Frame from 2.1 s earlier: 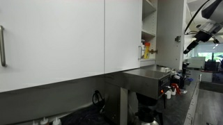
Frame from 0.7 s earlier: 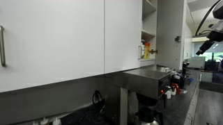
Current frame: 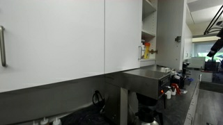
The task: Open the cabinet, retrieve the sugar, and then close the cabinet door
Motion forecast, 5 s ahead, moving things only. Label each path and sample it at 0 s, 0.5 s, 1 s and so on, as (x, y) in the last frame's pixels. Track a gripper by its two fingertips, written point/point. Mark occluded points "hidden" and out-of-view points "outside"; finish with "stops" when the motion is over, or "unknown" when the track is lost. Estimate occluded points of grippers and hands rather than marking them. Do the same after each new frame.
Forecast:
gripper: (211, 55)/(209, 56) (208, 50)/(205, 51) (193, 48)/(191, 49) (179, 51)/(175, 53) (169, 58)/(164, 62) (163, 59)/(158, 65) (159, 55)/(155, 61) (159, 55)/(155, 61) (159, 53)/(155, 59) (163, 44)/(159, 52) (167, 40)/(164, 49)

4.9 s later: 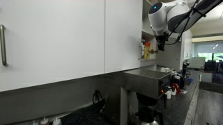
white cabinet door with lock: (171, 34) (171, 34) (172, 34) (175, 34) stops
gripper: (165, 41)/(162, 50) (172, 39)/(169, 48) (175, 38)/(172, 48) (179, 38)/(177, 48) (182, 38)/(179, 47) (173, 39)/(169, 48) (161, 40)/(155, 47) (163, 42)/(155, 47) stops

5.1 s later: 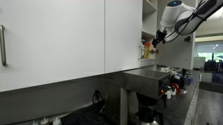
gripper: (163, 43)/(154, 47) (159, 45)/(152, 49) (157, 47)/(150, 50) (154, 48)/(147, 50) (152, 47)/(145, 49) (150, 47)/(144, 47) (151, 45)/(145, 46) (149, 45)/(144, 45) (147, 48)/(143, 47) (145, 49)/(140, 49) (144, 49)/(139, 49)

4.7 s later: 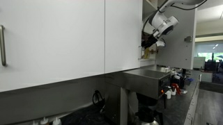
white sugar canister: (141, 51) (141, 50) (141, 50) (144, 50) (150, 51) (155, 53) (156, 51) (155, 48) (155, 44) (151, 46) (148, 50)
gripper: (144, 49)/(140, 49) (143, 49)/(139, 50) (142, 49)/(140, 50) (145, 49)/(143, 50) (151, 49)/(148, 50) (156, 51)/(153, 53) (159, 50)/(155, 51) (157, 45)/(154, 46) (157, 44)/(153, 44) (152, 46)/(149, 46) (149, 49)/(145, 49)

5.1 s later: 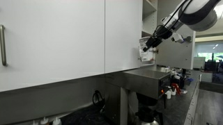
white sugar canister: (147, 51) (143, 55) (141, 57) (140, 59) (139, 59) (140, 59) stops
gripper: (148, 50)/(144, 50) (144, 53)/(142, 54) (142, 57)/(140, 57) (141, 57)/(139, 58) (141, 55)/(139, 57) (144, 55)/(142, 57) (150, 54)/(148, 56) (156, 52)/(154, 54) (168, 47)/(164, 49) (179, 45)/(172, 48) (186, 41)/(177, 45)

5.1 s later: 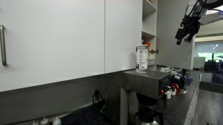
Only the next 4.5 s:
white cabinet door with lock: (176, 34) (176, 34) (176, 34) (176, 34) (176, 34) (176, 34) (174, 34) (169, 34) (161, 34) (156, 33)
gripper: (188, 40)/(178, 44) (195, 35)/(183, 39) (200, 32)/(187, 36) (209, 27)/(195, 32) (210, 24)/(195, 27) (205, 26)/(192, 28) (193, 29)/(182, 30) (181, 30)/(173, 31) (166, 35)/(160, 37) (154, 39)/(150, 41)

